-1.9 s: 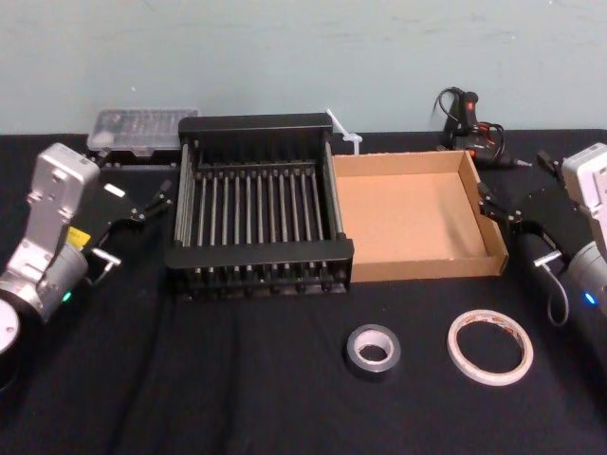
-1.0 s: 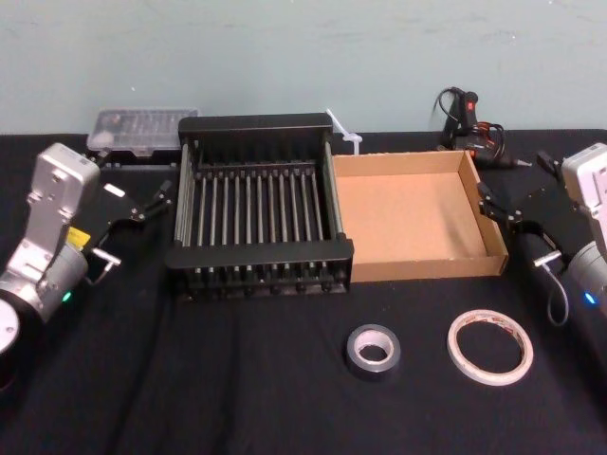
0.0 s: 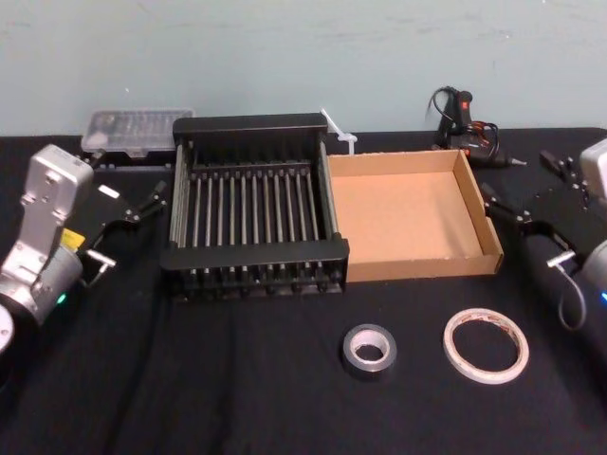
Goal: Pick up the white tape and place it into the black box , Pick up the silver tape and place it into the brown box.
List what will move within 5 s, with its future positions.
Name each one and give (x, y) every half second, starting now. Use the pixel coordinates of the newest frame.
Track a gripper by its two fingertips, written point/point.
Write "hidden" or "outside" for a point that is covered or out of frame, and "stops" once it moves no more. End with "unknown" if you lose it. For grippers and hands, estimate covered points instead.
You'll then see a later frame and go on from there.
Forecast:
robot's right gripper: (494, 188)/(550, 161) (515, 219)/(569, 191) (510, 273)/(559, 244) (498, 309)/(544, 280) (492, 325)/(536, 298) (488, 330)/(531, 303) (485, 331)/(528, 304) (486, 331)/(529, 304) (491, 327)/(522, 307) (504, 320)/(514, 314) (508, 319)/(512, 316)

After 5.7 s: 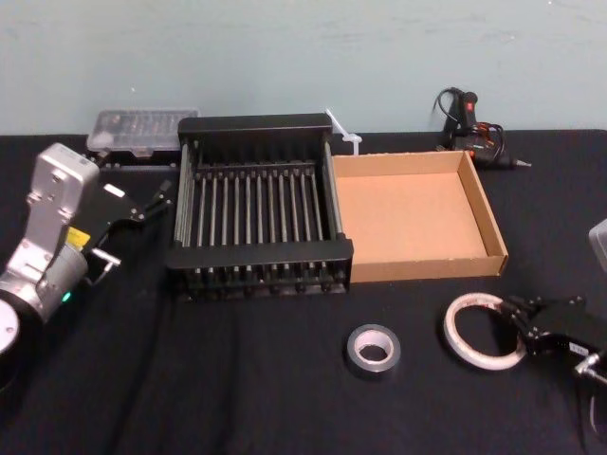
white tape roll: (486, 331) (475, 280) (433, 246) (384, 215) (334, 184) (303, 180) (299, 181) (293, 205) (289, 223) stops
robot's right gripper: (507, 308)/(512, 305) (500, 255)/(505, 253) (466, 207)/(471, 204) (411, 163)/(416, 160) (359, 152)/(364, 149) (326, 153)/(330, 149) (324, 153)/(328, 149) (315, 158)/(333, 142) (306, 166)/(342, 134) (309, 167)/(349, 132) (358, 179)/(400, 143)

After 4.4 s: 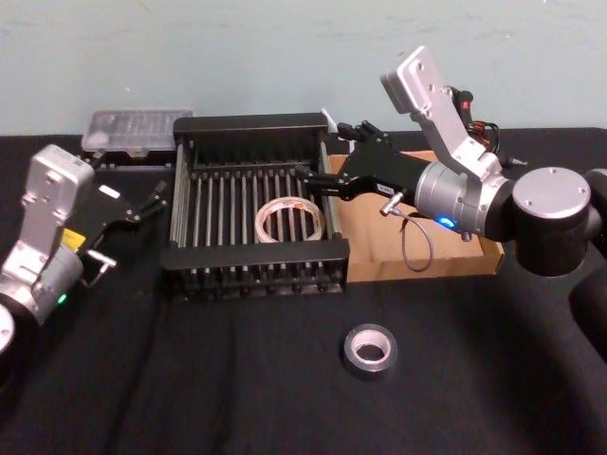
robot's right gripper: (306, 168)/(347, 133) (345, 168)/(387, 133) (399, 242)/(438, 202) (396, 308)/(430, 265) (381, 335)/(412, 293) (374, 341)/(405, 300) (374, 345)/(404, 304) (372, 348)/(403, 307) (372, 349)/(402, 309) (375, 344)/(397, 314) (384, 334)/(392, 323)

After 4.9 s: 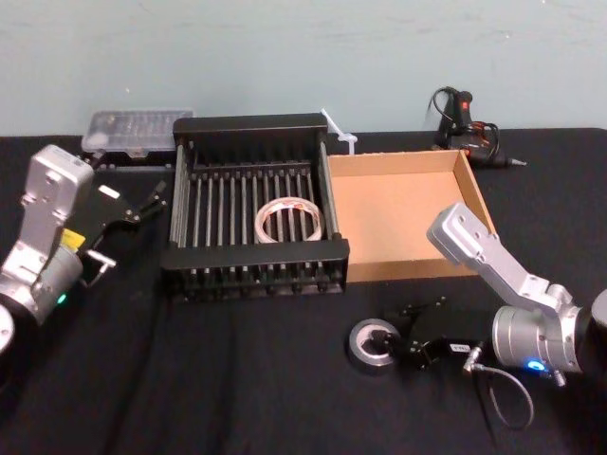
silver tape roll: (374, 346) (378, 348) (386, 306) (405, 239) (415, 216) (419, 226) (420, 235) stops
robot's right gripper: (382, 335)/(393, 321) (386, 332)/(392, 325) (395, 295)/(401, 288) (420, 222)/(428, 217) (433, 200)/(441, 196) (432, 201)/(441, 196) (420, 206)/(448, 192) (412, 210)/(457, 188) (433, 179)/(485, 156) (459, 179)/(516, 159) (464, 181)/(522, 163)

